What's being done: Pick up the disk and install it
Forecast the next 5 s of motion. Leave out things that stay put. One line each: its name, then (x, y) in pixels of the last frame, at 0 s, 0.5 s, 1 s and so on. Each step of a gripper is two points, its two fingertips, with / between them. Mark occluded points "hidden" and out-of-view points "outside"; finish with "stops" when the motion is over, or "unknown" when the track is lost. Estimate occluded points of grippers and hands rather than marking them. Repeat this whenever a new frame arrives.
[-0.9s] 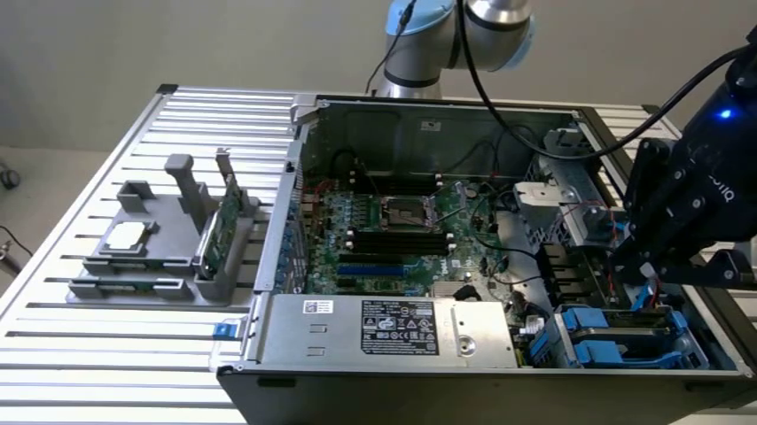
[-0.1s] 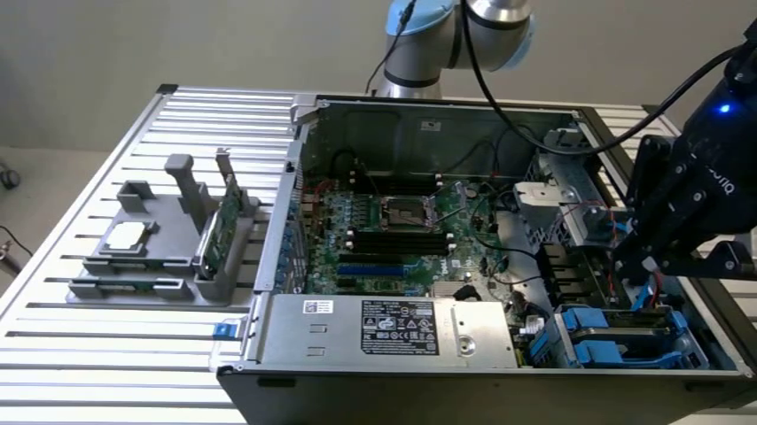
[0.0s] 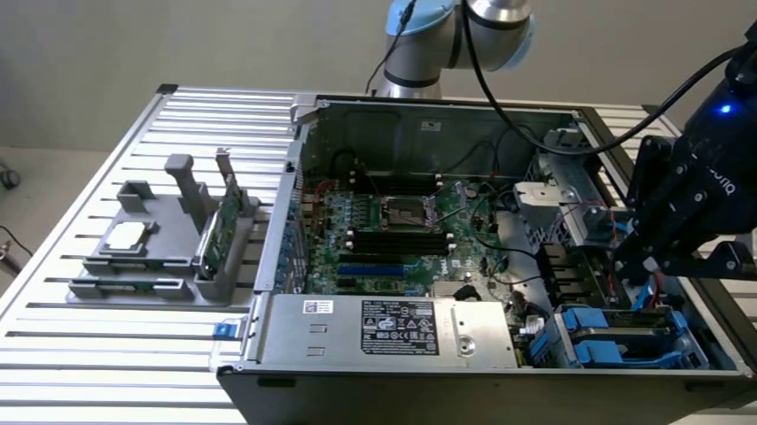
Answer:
blue disk caddy handle: (640, 299) (640, 299) (640, 299) (640, 299) (640, 299) (640, 299) (639, 302) (639, 305) (639, 308) (640, 312) (641, 315)
gripper: (633, 284)/(626, 268) (635, 286)/(628, 270) (636, 287)/(628, 272) (634, 290)/(626, 275) (631, 287)/(628, 280) (630, 288)/(627, 282) (629, 292)/(626, 285) (630, 300)/(627, 293) (631, 307)/(628, 301) (630, 311)/(627, 305) (629, 316)/(626, 309)

